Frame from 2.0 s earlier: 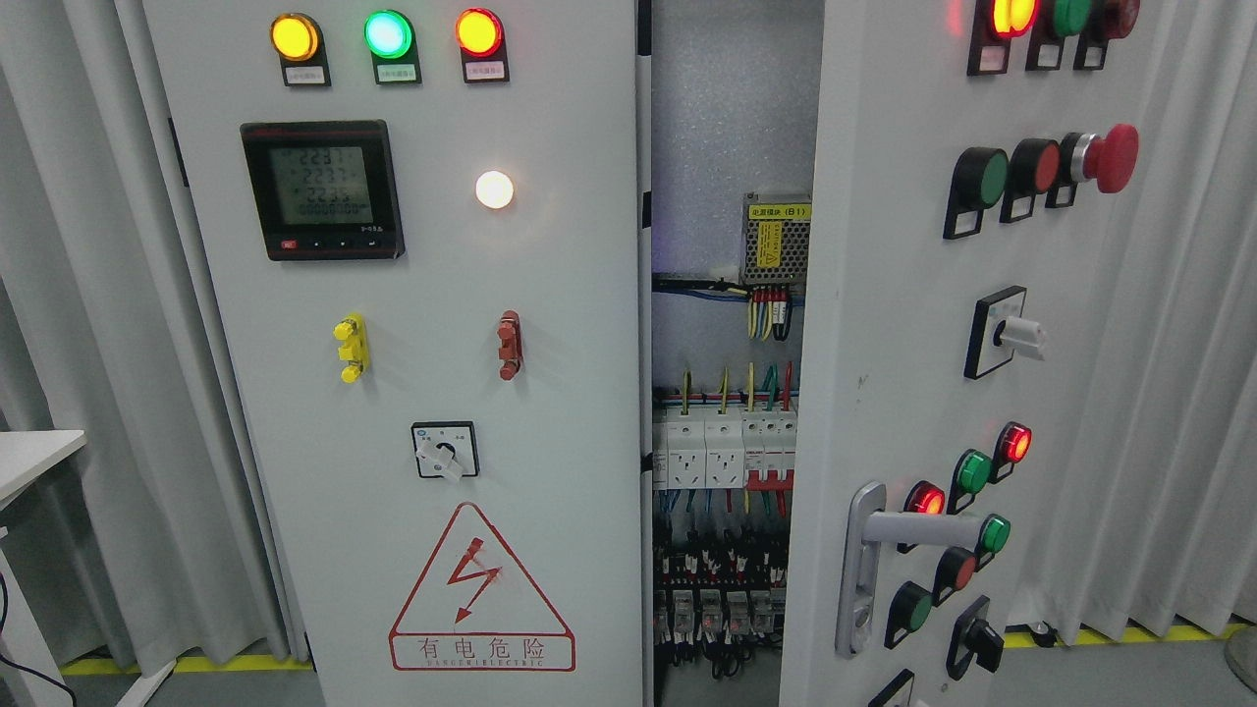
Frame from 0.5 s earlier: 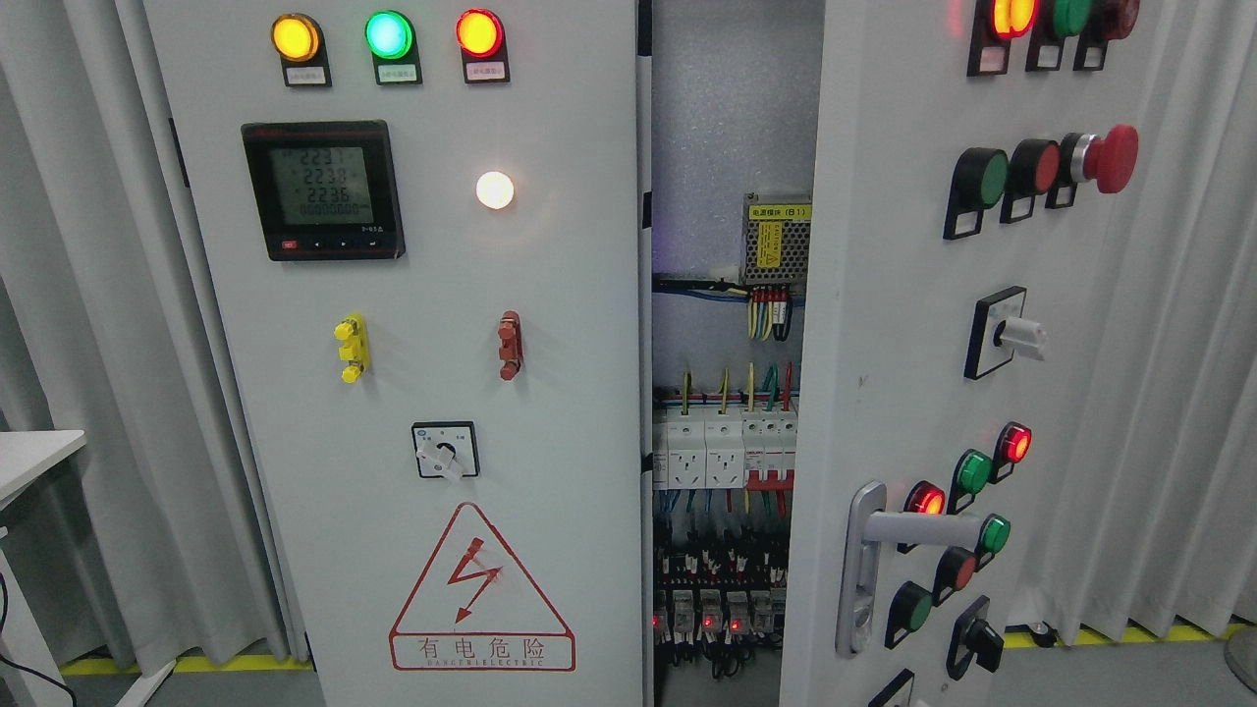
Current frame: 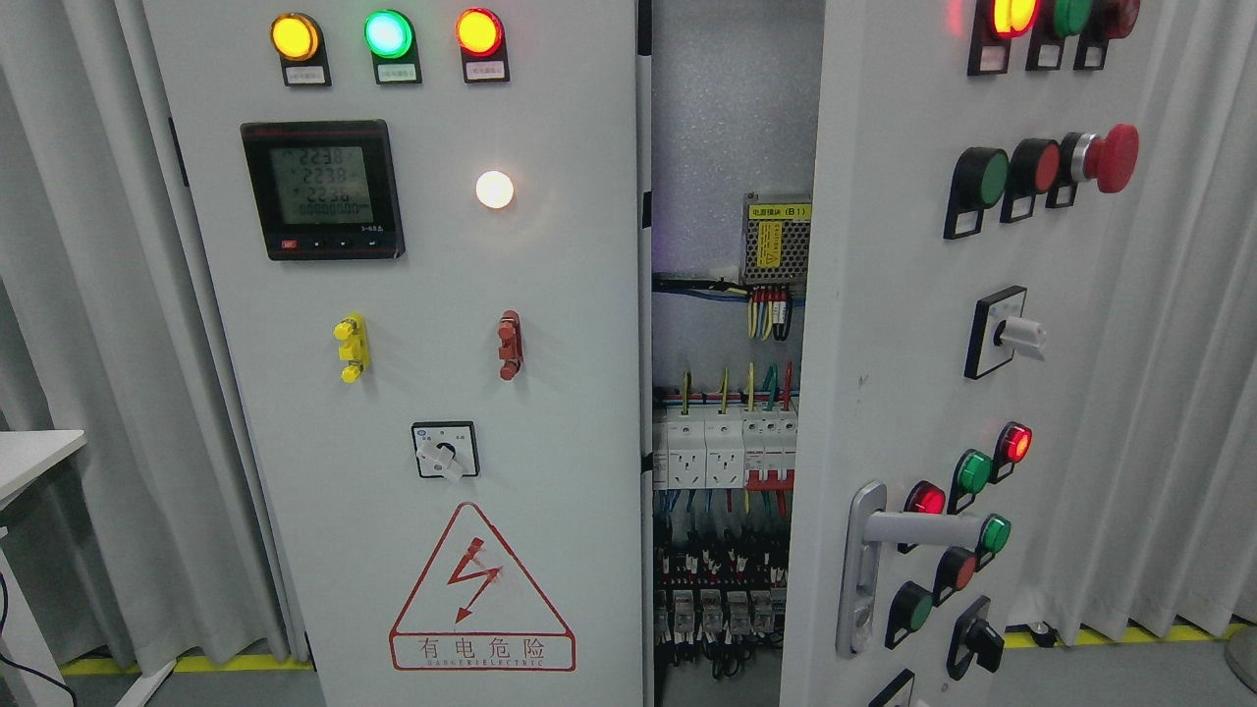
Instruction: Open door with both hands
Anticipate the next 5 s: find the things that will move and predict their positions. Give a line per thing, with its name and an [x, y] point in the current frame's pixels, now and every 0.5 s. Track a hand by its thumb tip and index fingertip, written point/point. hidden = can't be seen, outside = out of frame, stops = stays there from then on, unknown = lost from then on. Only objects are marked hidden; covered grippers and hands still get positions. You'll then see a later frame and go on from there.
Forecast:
grey cabinet door with handle and buttons: [947, 334] [947, 334] [947, 334] [947, 334] [947, 334] [947, 334] [947, 334] [947, 334] [947, 334] [976, 334] [1032, 338]
left robot hand: outside outside outside outside outside [494, 306]/[643, 333] [545, 243]/[702, 277] [604, 161]/[785, 193] [681, 147]/[863, 184] [747, 93]/[922, 150] [853, 162]/[1004, 229]

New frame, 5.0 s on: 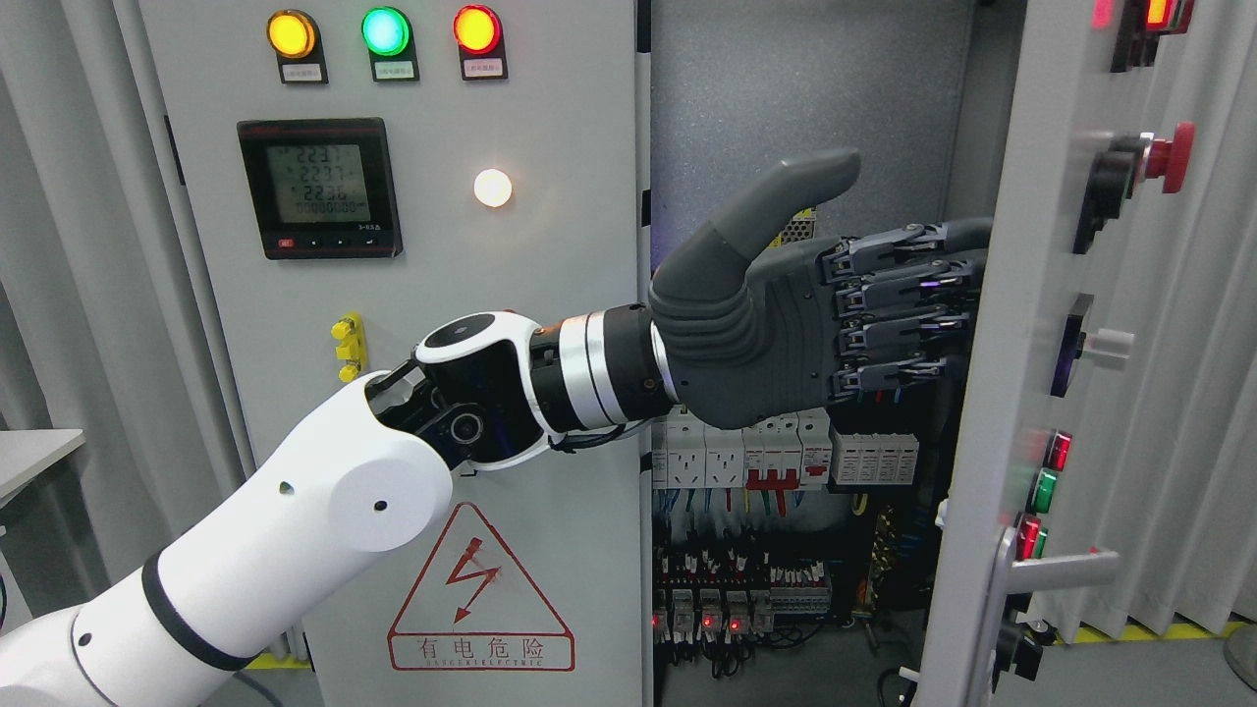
grey cabinet door with handle and buttons: [1033, 338] [1092, 348] [1145, 369] [1158, 383] [1163, 390] stops
left robot hand: [854, 163]/[1006, 230] [960, 211]/[1113, 287] [1076, 247]/[1231, 334] [1173, 270]/[1255, 361] [1255, 298]/[1255, 392] [1255, 294]/[1255, 386] [1255, 279]/[1255, 370] [1245, 217]/[1255, 311] [1035, 303]/[1164, 369] [909, 473]/[1004, 503] outside

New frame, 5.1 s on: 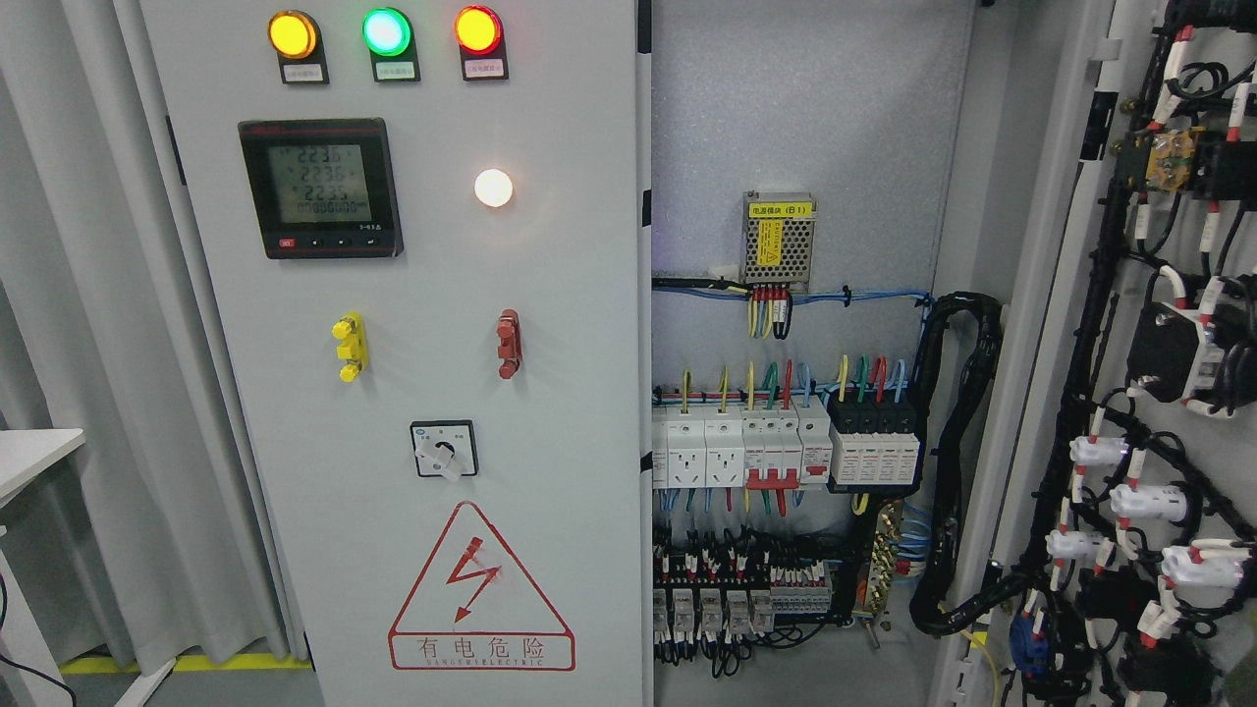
right robot hand: outside outside outside outside outside outside [777, 693]/[714, 626] [803, 617]/[739, 533] [788, 517]/[753, 450] [772, 425]/[729, 378] [764, 361]/[711, 324]

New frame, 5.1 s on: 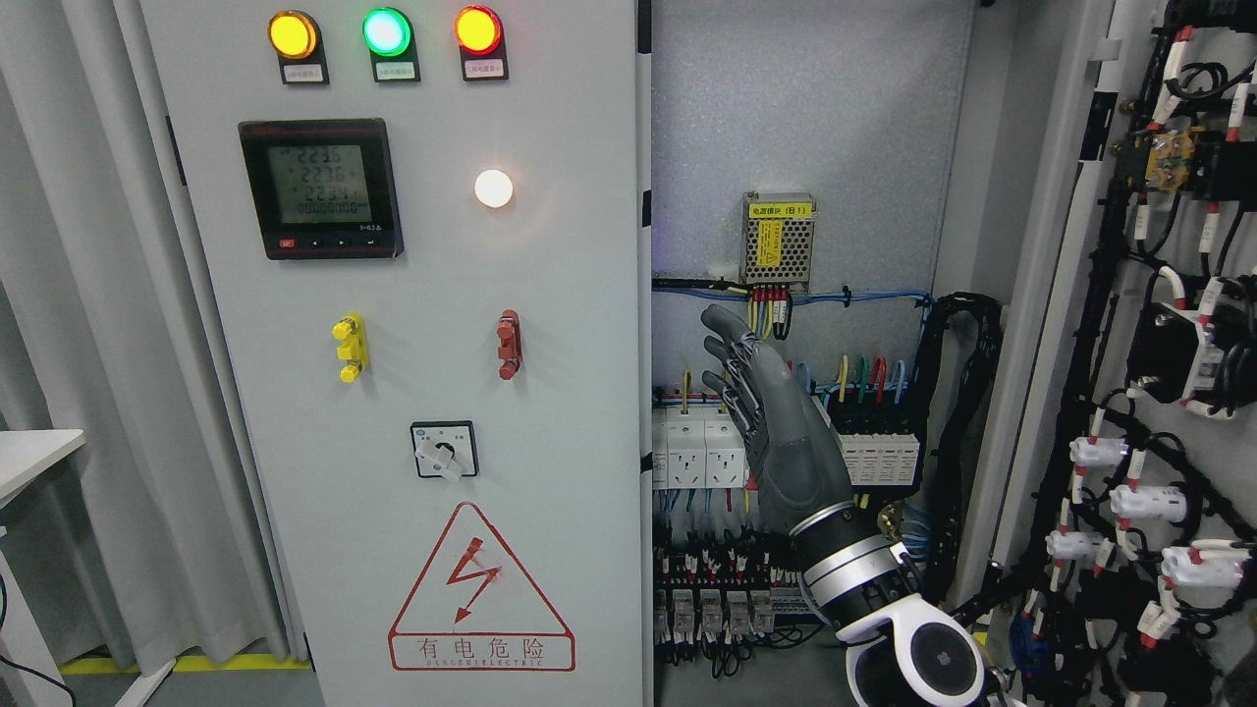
grey cabinet door with meter and warning sign: [436, 330] [436, 330] [436, 330] [436, 330] [436, 330] [436, 330] [435, 330] [432, 330] [431, 330] [419, 331] [341, 334]
right robot hand: [762, 348]/[707, 312] [747, 317]/[683, 295] [720, 311]/[649, 295] [712, 312]/[634, 298] [717, 311]/[632, 297] [724, 309]/[633, 295] [730, 308]/[634, 292] [737, 306]/[634, 291] [741, 306]/[636, 291] [744, 308]/[637, 291] [716, 331]/[604, 317]

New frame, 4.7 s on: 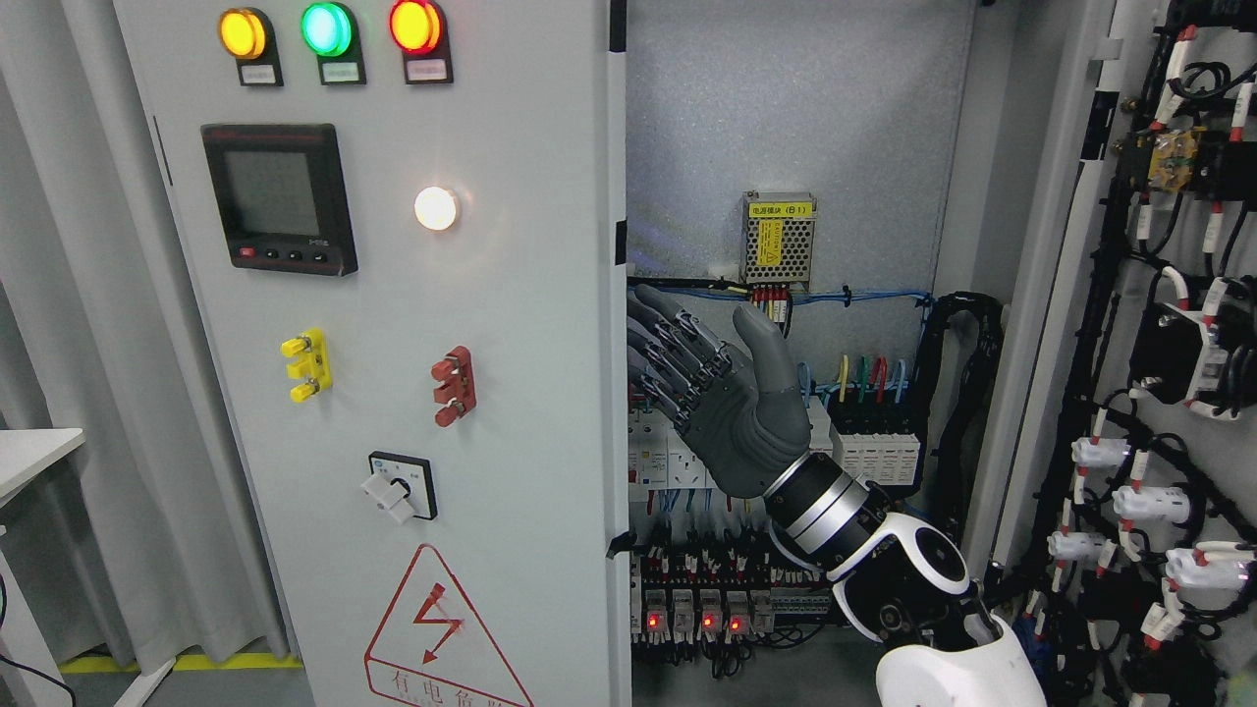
grey cabinet door with meter and warning sign: [411, 332] [292, 336] [173, 341] [141, 342] [138, 342] [136, 342] [137, 342] [114, 353] [108, 357] [102, 366] [97, 372]
right robot hand: [744, 308]/[638, 291] [695, 348]/[580, 335] [646, 387]/[522, 380] [578, 474]/[432, 467] [495, 567]/[331, 565] [429, 630]/[257, 638] [377, 656]/[214, 663] [334, 681]/[167, 685] [320, 672]/[161, 685] [284, 677]/[129, 691] [255, 681]/[106, 695]

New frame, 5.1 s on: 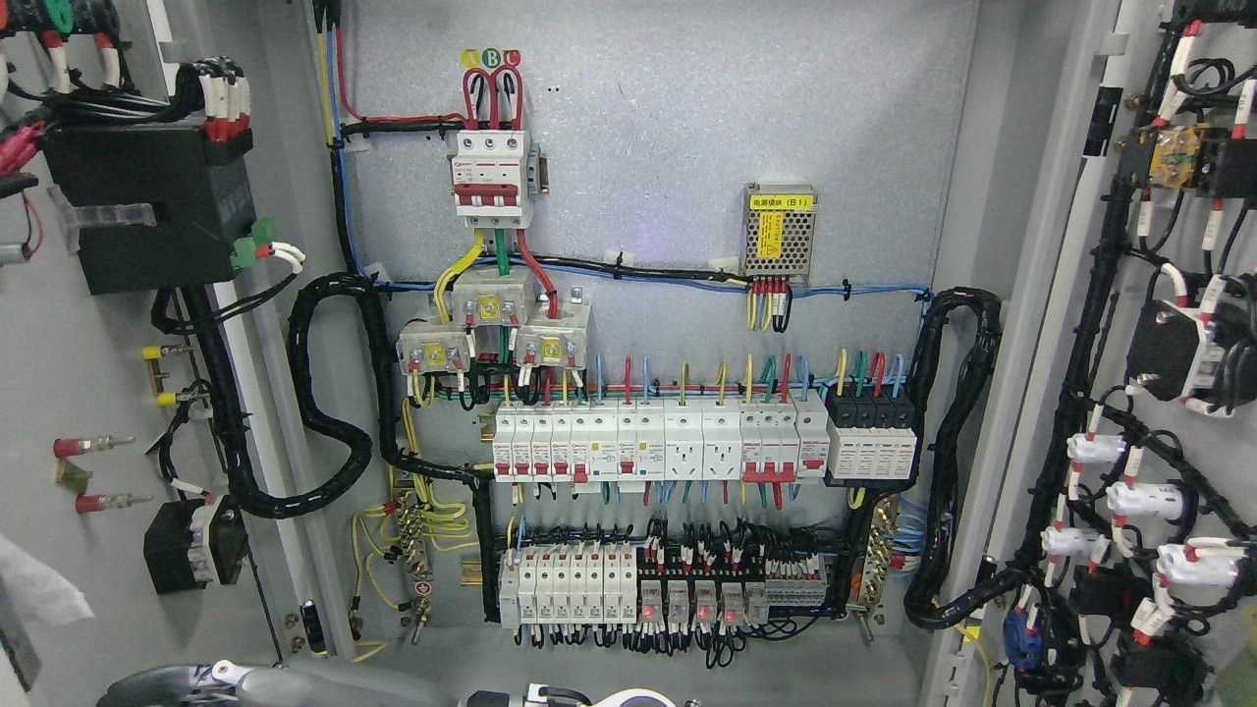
right robot hand: [249, 681]/[102, 695] [222, 685]/[85, 699] [240, 691]/[84, 705] [227, 688]/[77, 705] [215, 685]/[69, 705] [205, 681]/[46, 698] [201, 678]/[34, 695] [175, 688]/[37, 700] [236, 665]/[118, 660] [373, 655]/[263, 616] [528, 666]/[430, 584]

